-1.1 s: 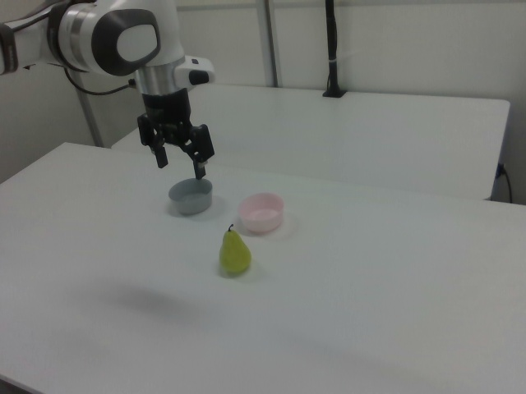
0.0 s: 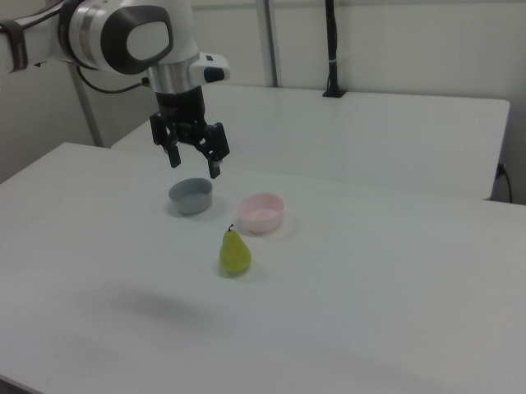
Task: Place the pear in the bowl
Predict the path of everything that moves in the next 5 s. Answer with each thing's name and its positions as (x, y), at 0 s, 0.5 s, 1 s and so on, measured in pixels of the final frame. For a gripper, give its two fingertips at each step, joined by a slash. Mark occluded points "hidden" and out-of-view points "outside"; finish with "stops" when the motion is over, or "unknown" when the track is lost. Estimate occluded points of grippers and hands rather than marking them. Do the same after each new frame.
green pear: (235, 253) (235, 253) (235, 253) (235, 253) (235, 253) (237, 244) (240, 232) (240, 199) (243, 183) (249, 193) (254, 202)
gripper: (215, 176)/(179, 166) (221, 189)/(185, 182) (237, 223)/(201, 220) (244, 242)/(209, 241) (250, 257)/(214, 258) (250, 260)/(221, 261) (256, 257)/(227, 258) (257, 204)/(227, 203) (263, 188)/(235, 187) (274, 202)/(249, 201) (272, 211)/(247, 210)

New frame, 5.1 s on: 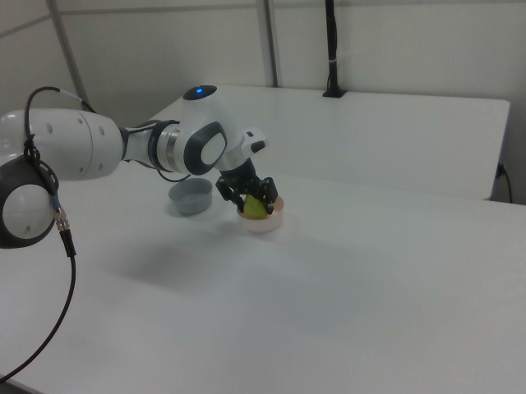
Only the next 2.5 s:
gripper: (270, 212)/(245, 211) (271, 204)/(241, 203) (272, 184)/(241, 182) (253, 165)/(220, 157) (223, 176)/(189, 165) (216, 187)/(182, 176)

